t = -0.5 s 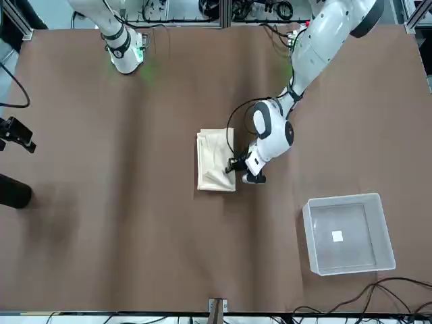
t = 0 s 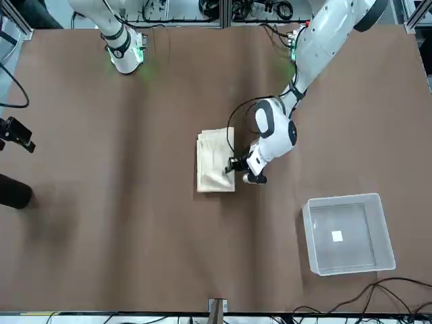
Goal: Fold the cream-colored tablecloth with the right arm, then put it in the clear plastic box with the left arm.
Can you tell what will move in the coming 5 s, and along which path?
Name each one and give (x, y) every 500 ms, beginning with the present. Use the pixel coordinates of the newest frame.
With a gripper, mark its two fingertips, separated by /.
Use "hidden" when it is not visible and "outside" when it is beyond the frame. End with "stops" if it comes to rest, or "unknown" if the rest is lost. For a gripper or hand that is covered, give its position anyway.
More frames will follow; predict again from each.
cream-colored folded tablecloth: (216, 160) (247, 155) (278, 149) (309, 150) (338, 172) (353, 190) (356, 204) (353, 213) (349, 217) (345, 224) (344, 230)
right gripper: (225, 169)/(227, 173) (255, 164)/(256, 168) (285, 159)/(286, 163) (316, 160)/(316, 164) (346, 181)/(346, 185) (359, 200)/(359, 204) (361, 220)/(362, 222) (356, 229)/(358, 232) (352, 233)/(353, 235) (344, 237)/(345, 240) (342, 232)/(344, 237)

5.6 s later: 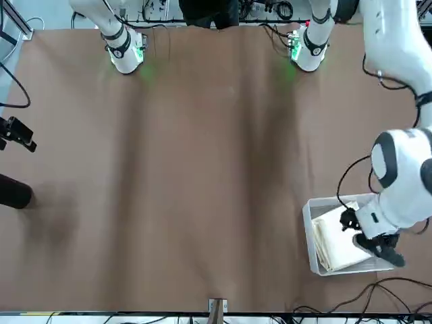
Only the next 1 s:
right gripper: (342, 222)/(344, 230) (357, 186)/(357, 193) (356, 139)/(357, 146)

